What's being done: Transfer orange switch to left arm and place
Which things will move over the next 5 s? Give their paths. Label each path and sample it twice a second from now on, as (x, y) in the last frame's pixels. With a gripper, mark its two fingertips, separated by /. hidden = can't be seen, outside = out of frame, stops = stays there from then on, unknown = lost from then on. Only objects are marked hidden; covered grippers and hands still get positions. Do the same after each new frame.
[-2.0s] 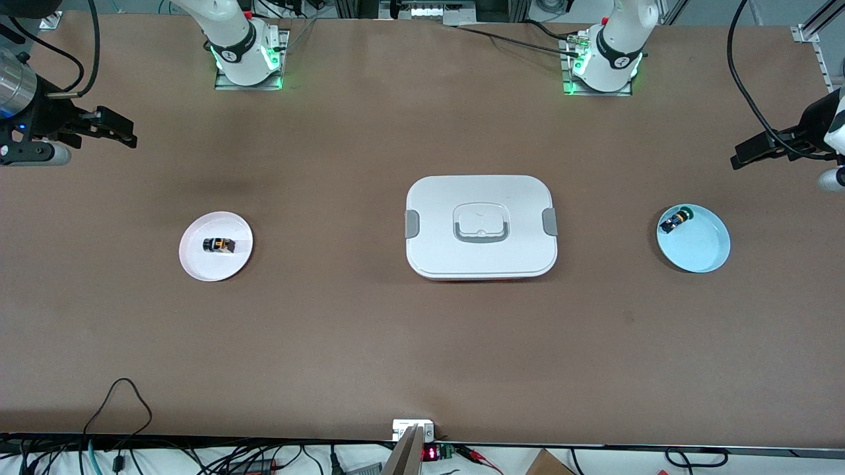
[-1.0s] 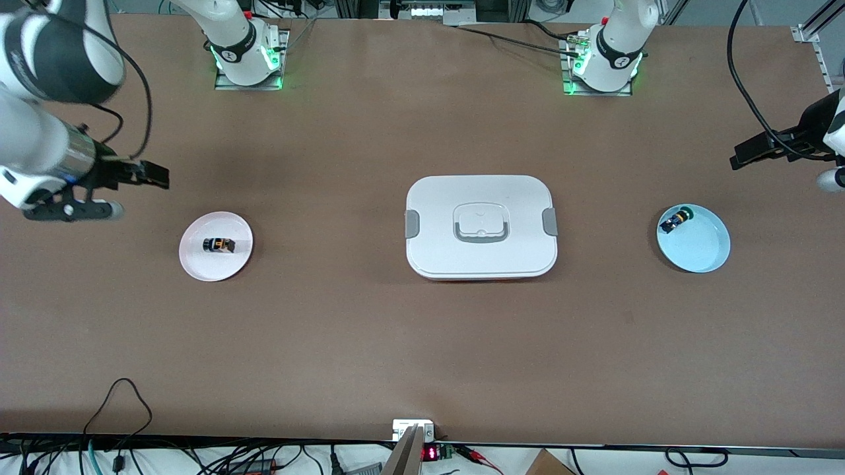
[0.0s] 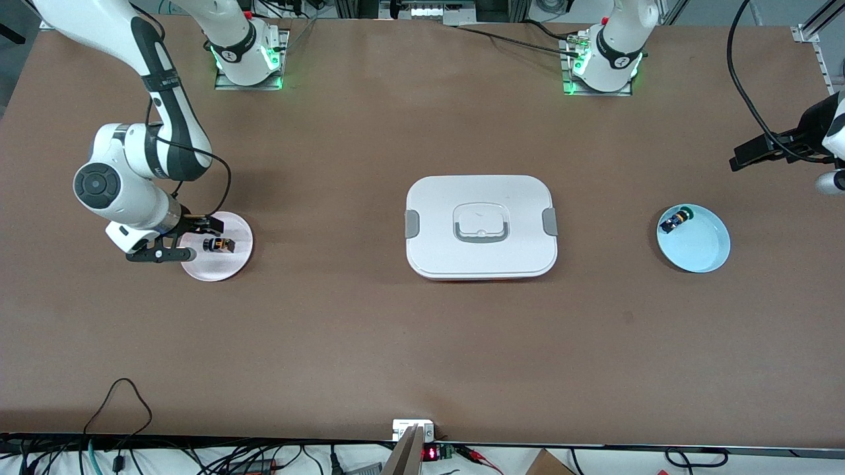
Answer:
orange and black switch: (219, 245) (219, 245) (219, 245) (219, 245) (222, 241) (228, 234) (265, 223) (344, 199) (408, 168) (445, 156) (462, 160)
robot's left gripper: (733, 166)/(784, 159) (733, 166)/(784, 159) (733, 167)/(784, 160) (733, 167)/(784, 160) (733, 167)/(784, 160) (733, 167)/(784, 160) (729, 167)/(777, 160) (683, 162)/(711, 162) (617, 169)/(618, 168) (552, 176)/(544, 170) (488, 169)/(484, 164)
robot's right gripper: (178, 233)/(215, 233) (188, 238)/(223, 238) (194, 241)/(228, 242) (198, 246)/(231, 245) (202, 247)/(228, 244) (208, 242)/(235, 236) (249, 235)/(277, 221) (334, 216)/(358, 187) (407, 192)/(419, 153) (448, 180)/(450, 137) (474, 182)/(472, 140)

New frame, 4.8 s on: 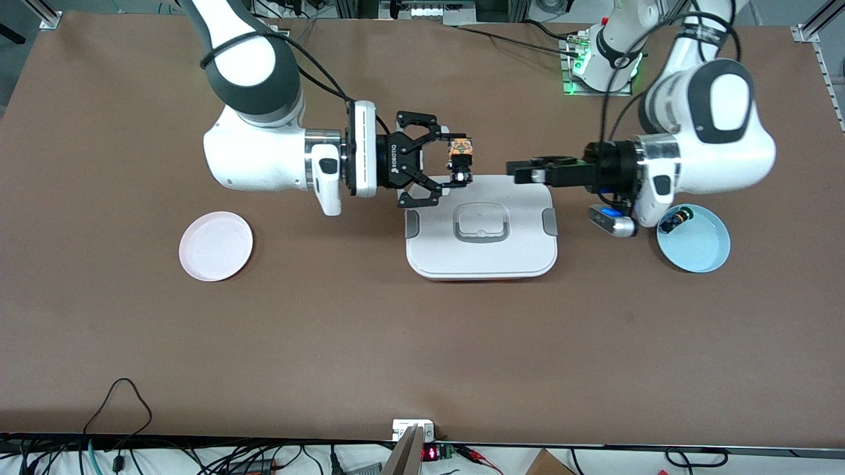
orange and black switch: (459, 160) (465, 161) (469, 161) (469, 161) (477, 165) (516, 180) (585, 192) (653, 209) (687, 226) (696, 234) (698, 236)
robot's left gripper: (513, 175)/(505, 169) (487, 169)/(483, 164) (463, 163)/(462, 161) (462, 168)/(461, 167) (462, 167)/(462, 167) (504, 189)/(503, 188) (575, 196)/(583, 196) (649, 208)/(662, 208) (690, 231)/(704, 231) (690, 238)/(703, 238) (693, 242)/(707, 243)
robot's right gripper: (466, 183)/(465, 141) (475, 184)/(474, 142) (475, 184)/(474, 142) (476, 184)/(474, 142) (477, 184)/(476, 142) (470, 192)/(469, 134) (398, 212)/(397, 154) (345, 214)/(343, 166) (281, 216)/(301, 189) (211, 200)/(250, 190) (103, 200)/(156, 200)

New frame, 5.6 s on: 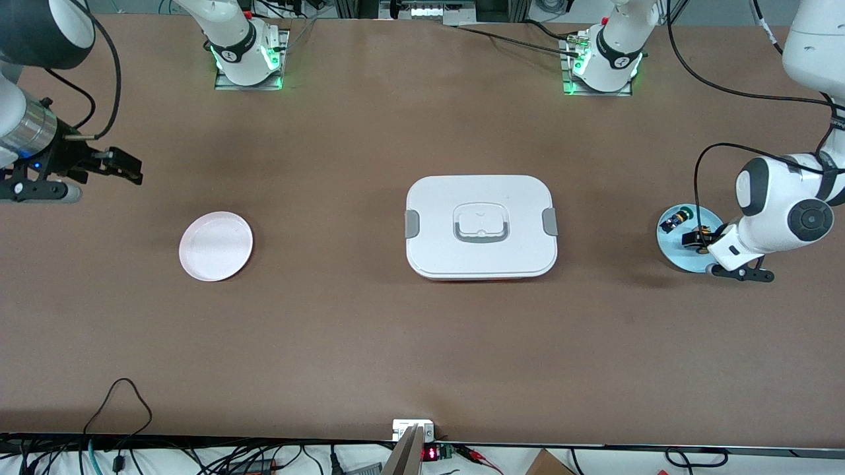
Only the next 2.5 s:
robot's left gripper: (688, 244)/(724, 248) (715, 243)/(762, 247) (716, 198)/(773, 202) (714, 172)/(771, 176) stops
robot's right gripper: (87, 179)/(137, 181) (84, 163)/(134, 164) stops

